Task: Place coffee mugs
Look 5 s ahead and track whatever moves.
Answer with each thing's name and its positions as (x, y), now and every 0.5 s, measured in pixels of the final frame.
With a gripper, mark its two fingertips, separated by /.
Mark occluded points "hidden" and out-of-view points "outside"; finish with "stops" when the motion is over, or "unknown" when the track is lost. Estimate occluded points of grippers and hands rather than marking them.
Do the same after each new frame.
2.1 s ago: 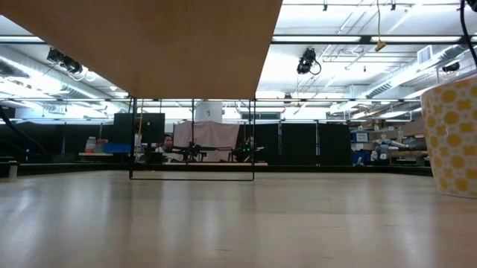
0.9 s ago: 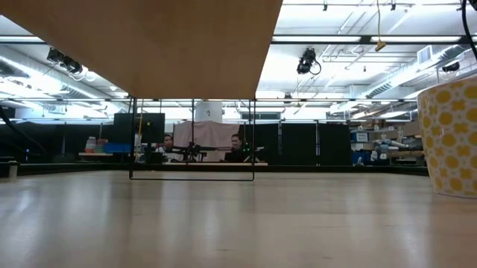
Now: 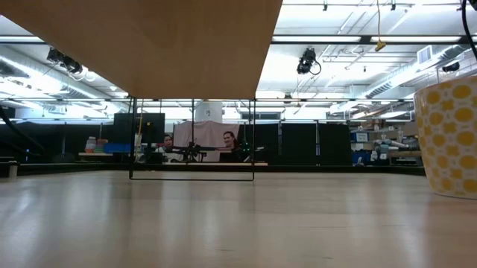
white mug with yellow flower pattern: (459, 137) (464, 125) (449, 91) hidden hidden hidden hidden hidden hidden hidden hidden

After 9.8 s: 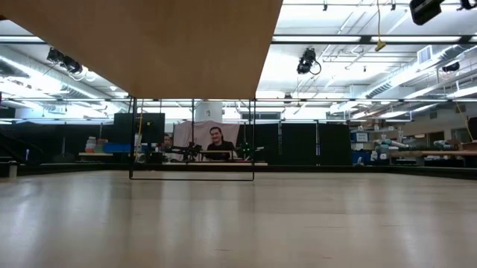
robot's left gripper: outside (109, 7)/outside (110, 9)/(99, 1) (116, 14)/(107, 7) (118, 35)/(109, 29) (123, 55)/(115, 51) (129, 64)/(124, 61) (130, 68)/(125, 66) stops
robot's right gripper: outside outside (400, 3)/(383, 21) (380, 45)/(369, 57) (379, 58)/(368, 69) stops

